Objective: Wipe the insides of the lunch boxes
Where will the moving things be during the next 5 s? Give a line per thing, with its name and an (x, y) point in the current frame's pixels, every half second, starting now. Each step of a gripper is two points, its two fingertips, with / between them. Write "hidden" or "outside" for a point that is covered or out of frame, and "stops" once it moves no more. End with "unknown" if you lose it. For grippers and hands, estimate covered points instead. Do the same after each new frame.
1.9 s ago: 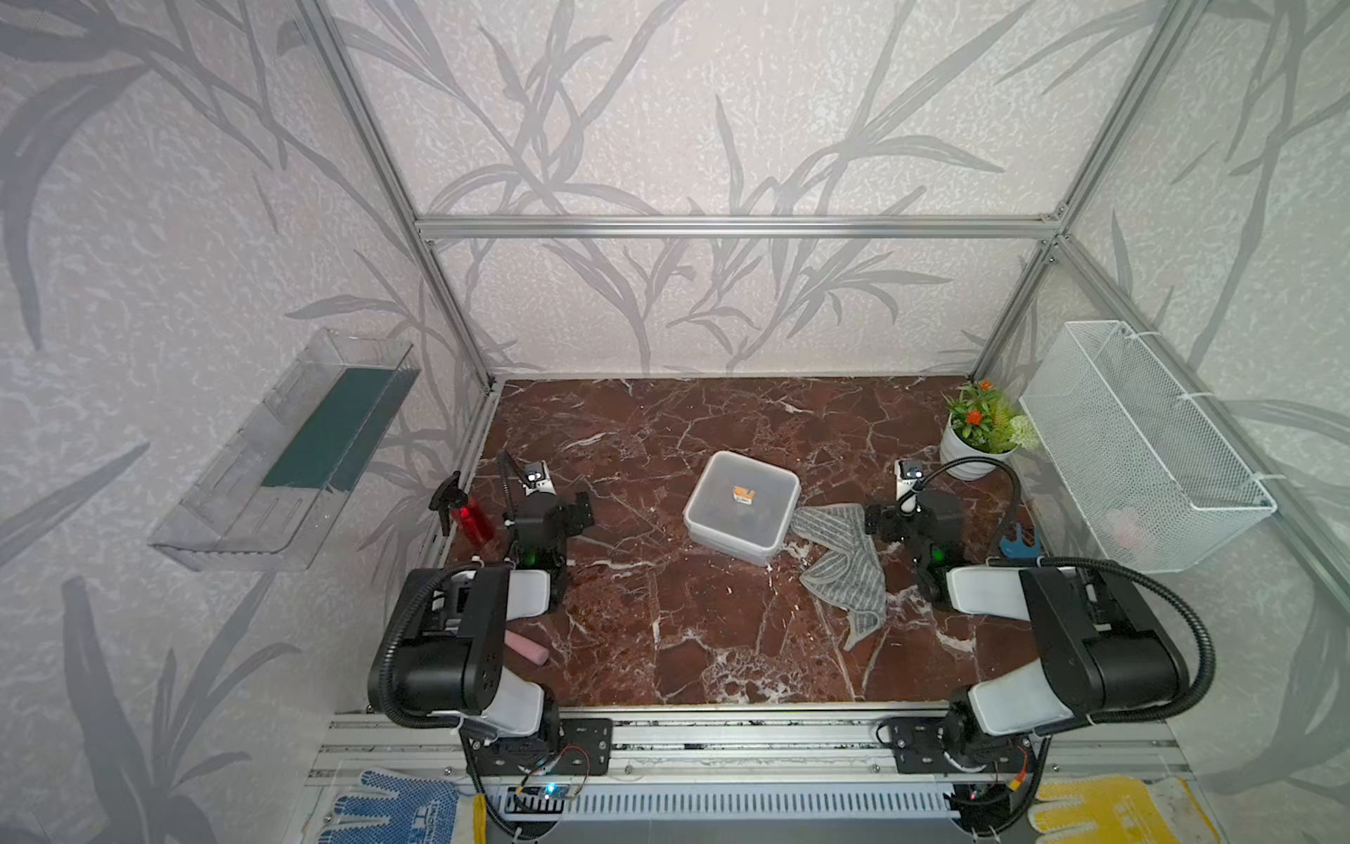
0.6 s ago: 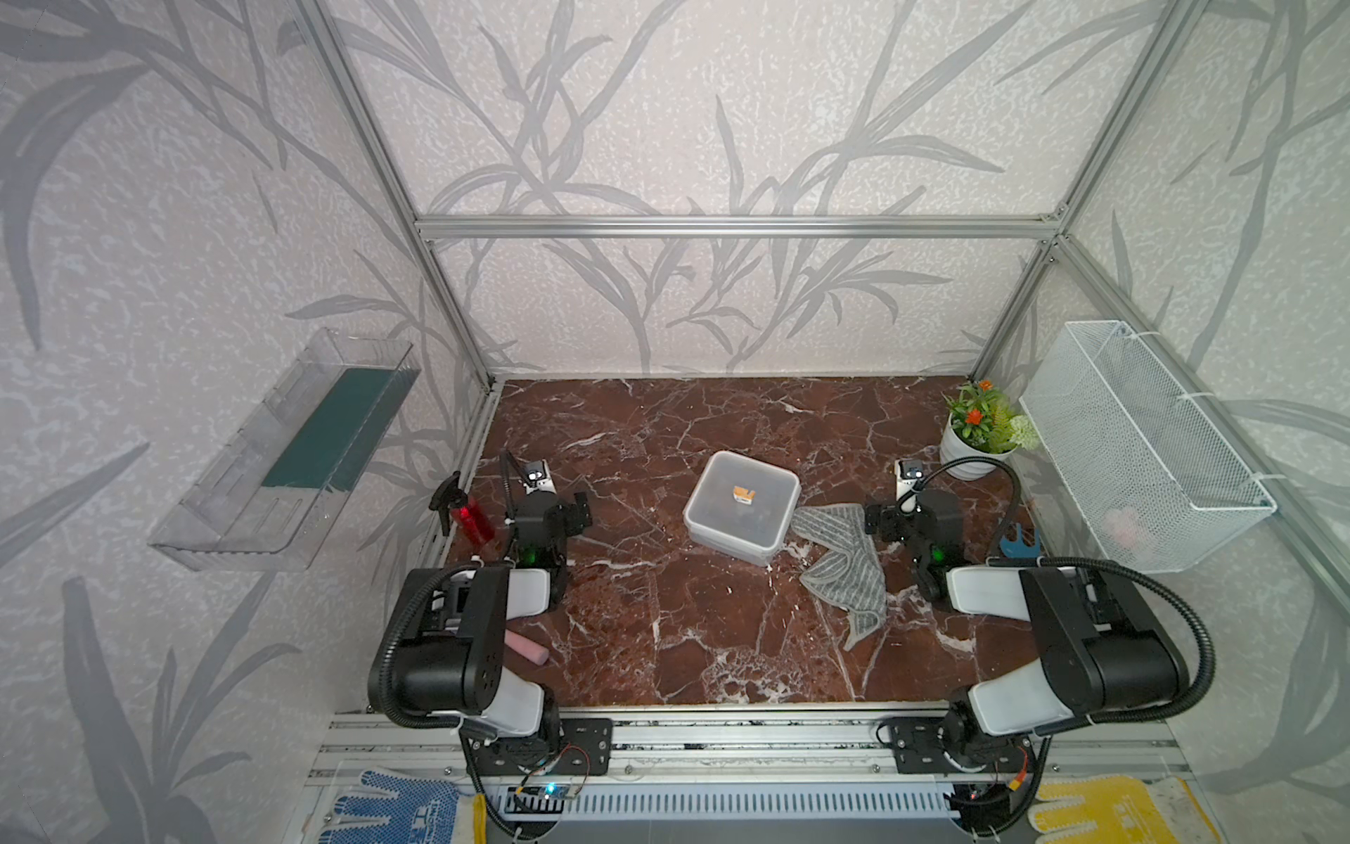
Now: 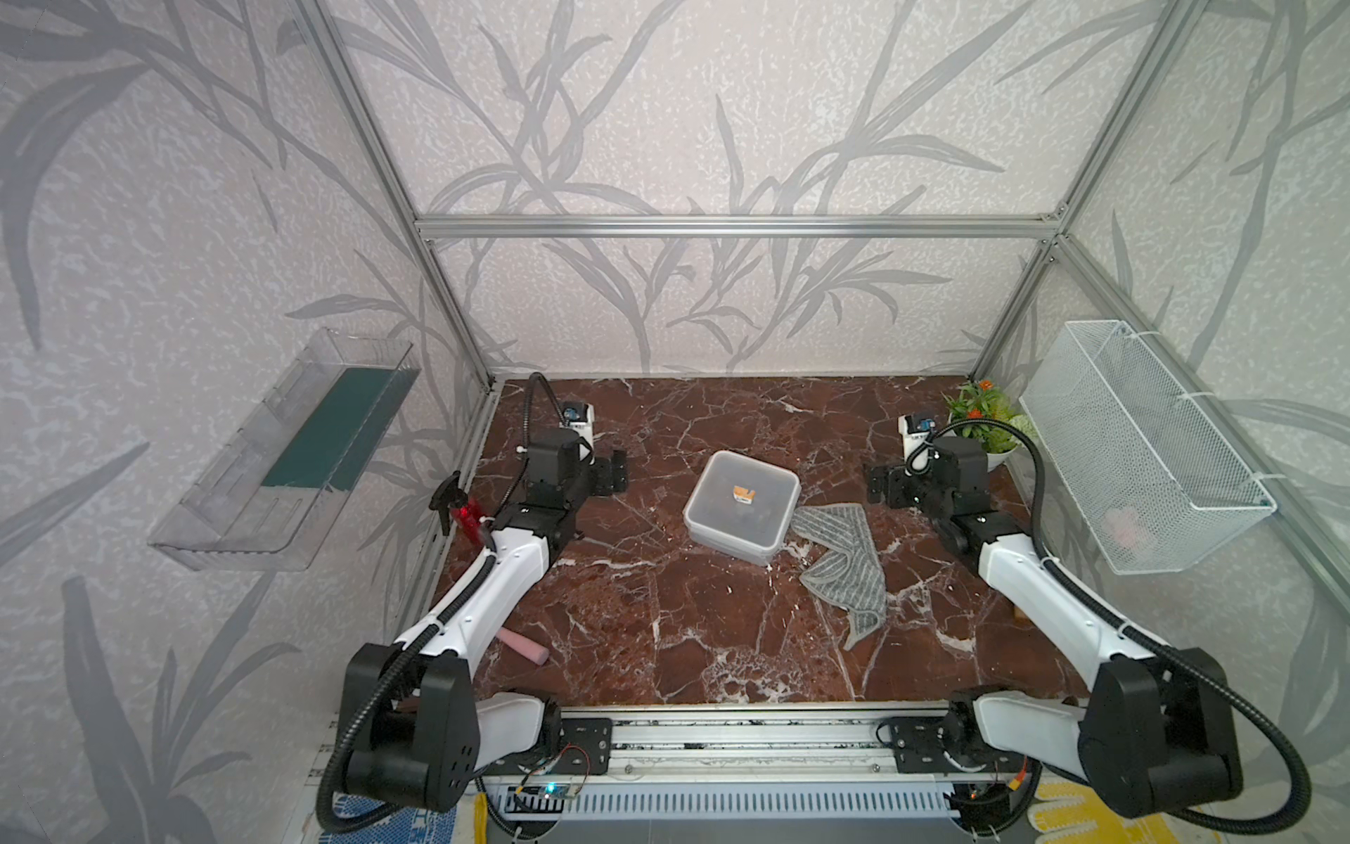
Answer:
left gripper: (627, 485)/(624, 452) (679, 511)/(683, 477) (707, 485)/(713, 458) (719, 500)/(726, 471) (709, 505)/(717, 480) (702, 506)/(709, 484) stops
right gripper: (867, 500)/(865, 468) (814, 549)/(799, 523) (802, 540)/(780, 521) (787, 530)/(764, 511) (784, 524)/(759, 506) (784, 519)/(759, 499) (788, 515)/(763, 494) (791, 513)/(767, 492) stops

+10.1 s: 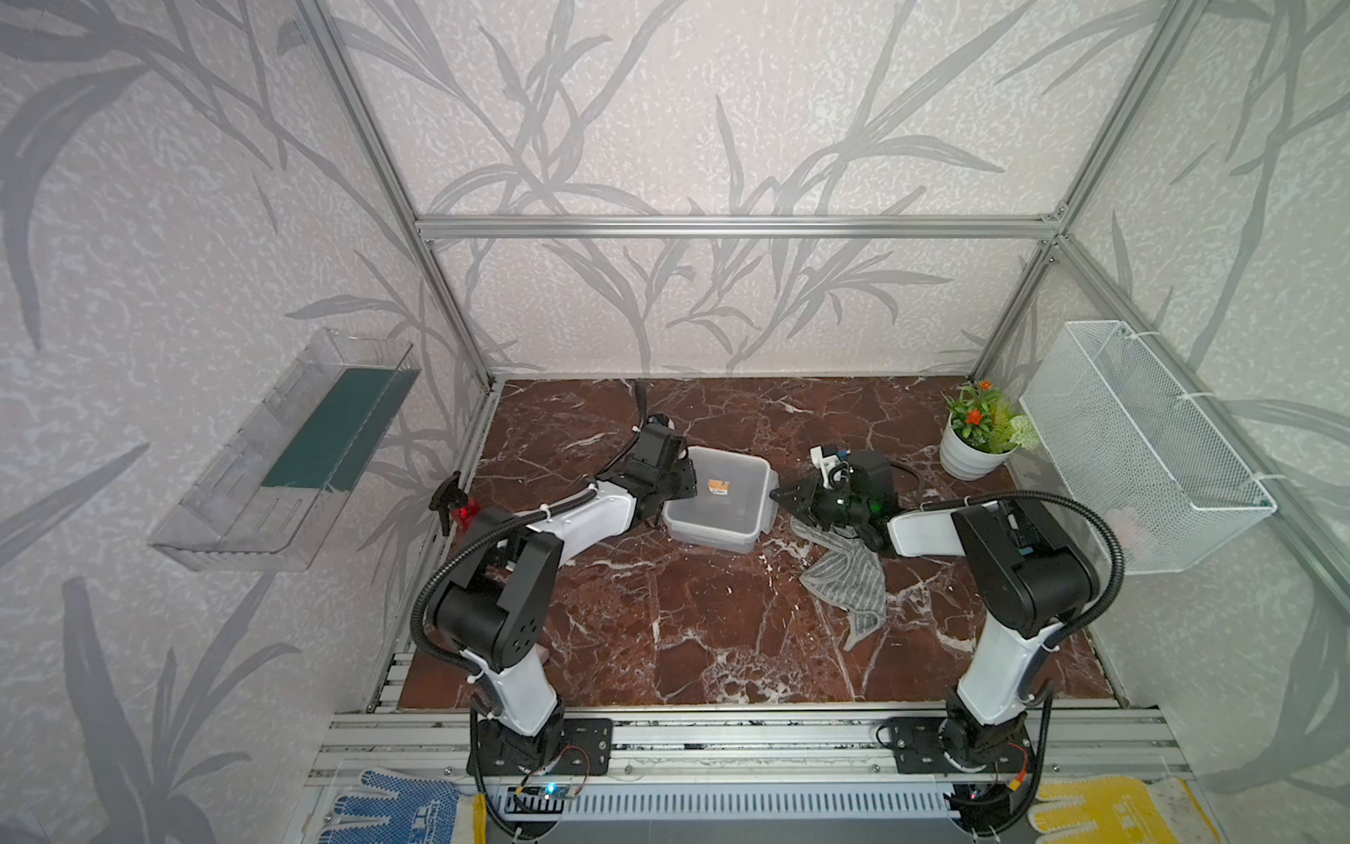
translucent lidded lunch box: (719, 498) (726, 502) (728, 505) (736, 509) (738, 510) (740, 511) (750, 516) (748, 516) (736, 513) stops
left gripper: (692, 494)/(694, 475) (696, 498)/(698, 477) (698, 500)/(702, 480) (702, 504)/(707, 483) (713, 511)/(717, 487) (713, 516)/(723, 498) (706, 527)/(727, 510) (697, 539)/(717, 522) (686, 551)/(698, 534) (678, 530)/(697, 513) (679, 521)/(700, 506)
right gripper: (787, 511)/(770, 492) (793, 523)/(776, 509) (795, 525)/(778, 511) (802, 525)/(783, 511) (798, 520)/(777, 504) (799, 516)/(778, 500) (799, 525)/(773, 512) (791, 523)/(763, 511) (772, 513)/(745, 502) stops

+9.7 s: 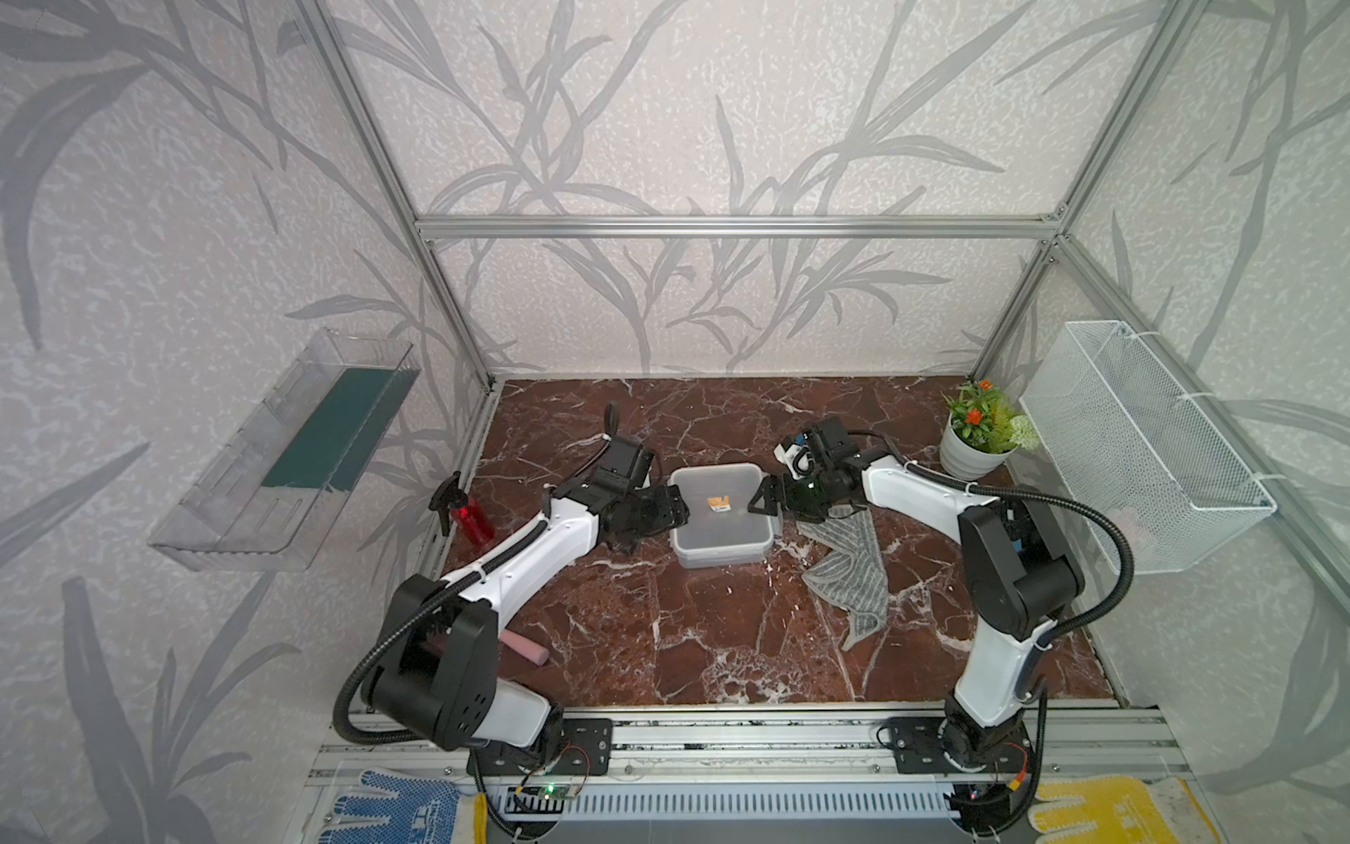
left gripper: (683, 525)/(683, 500) (680, 524)/(687, 499) (676, 523)/(690, 499) (673, 521)/(694, 498) (674, 521)/(696, 498) (676, 521)/(697, 498) (684, 509)/(711, 480) (693, 495)/(726, 464) (689, 499)/(718, 477) (657, 501)/(680, 482) (641, 509)/(660, 491)

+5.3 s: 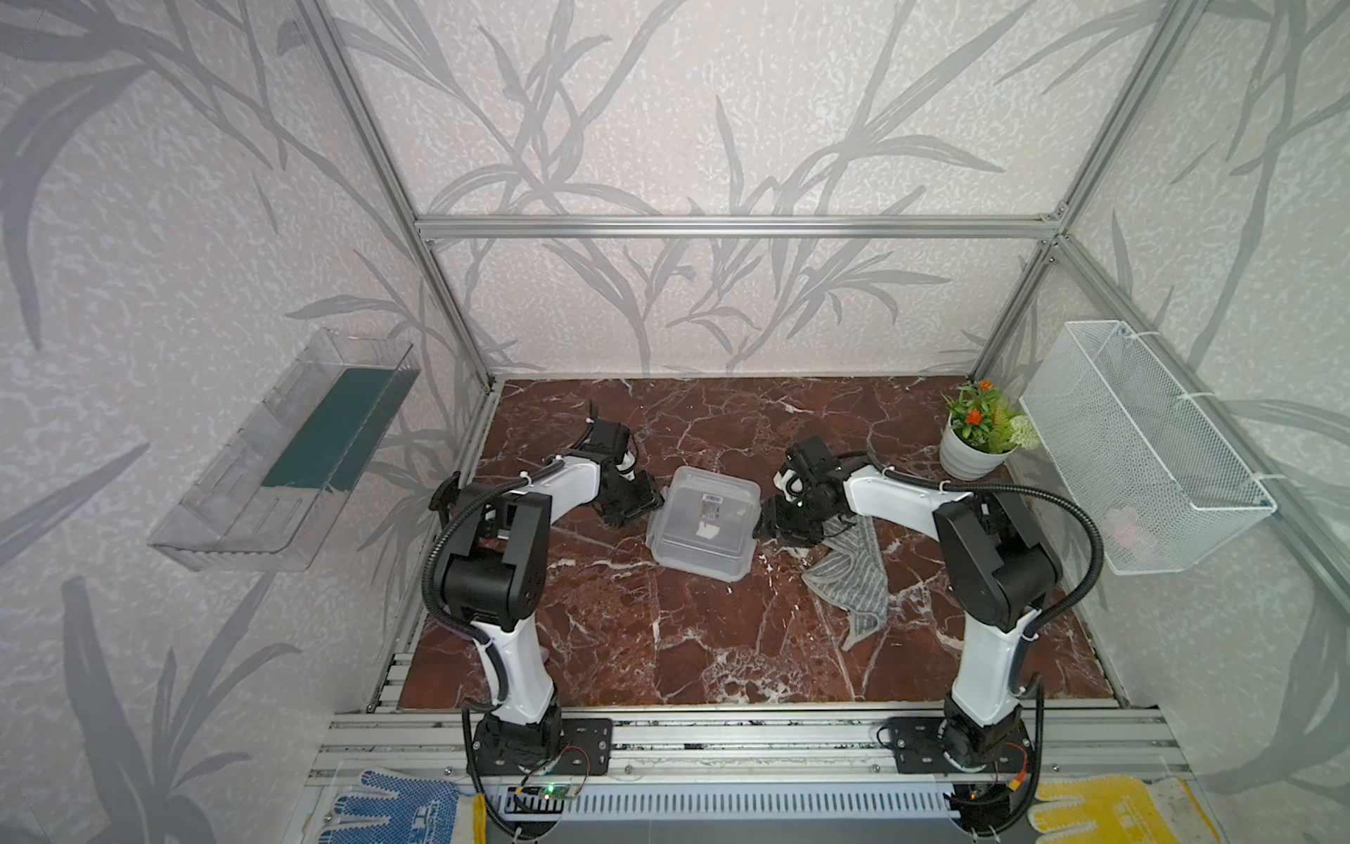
translucent lidded lunch box: (705, 523) (709, 523) (709, 534) (727, 506) (791, 469) (722, 509) (703, 510) (716, 491) (734, 506) (732, 515) (737, 517)
left gripper: (648, 515)/(664, 498) (652, 513)/(667, 500) (667, 502)/(686, 487) (671, 502)/(686, 487) (665, 492)/(680, 478) (648, 496)/(661, 477) (632, 509)/(638, 483) (627, 516)/(623, 484) (601, 536)/(595, 502) (599, 525)/(593, 492) (641, 484)/(643, 456)
right gripper: (770, 540)/(755, 530) (768, 540)/(759, 525) (768, 538)/(757, 521) (782, 510)/(773, 486) (800, 487)/(792, 456) (751, 510)/(733, 481) (720, 517)/(696, 492) (701, 527)/(673, 508) (705, 576)/(677, 559) (720, 580)/(689, 559) (772, 553)/(751, 530)

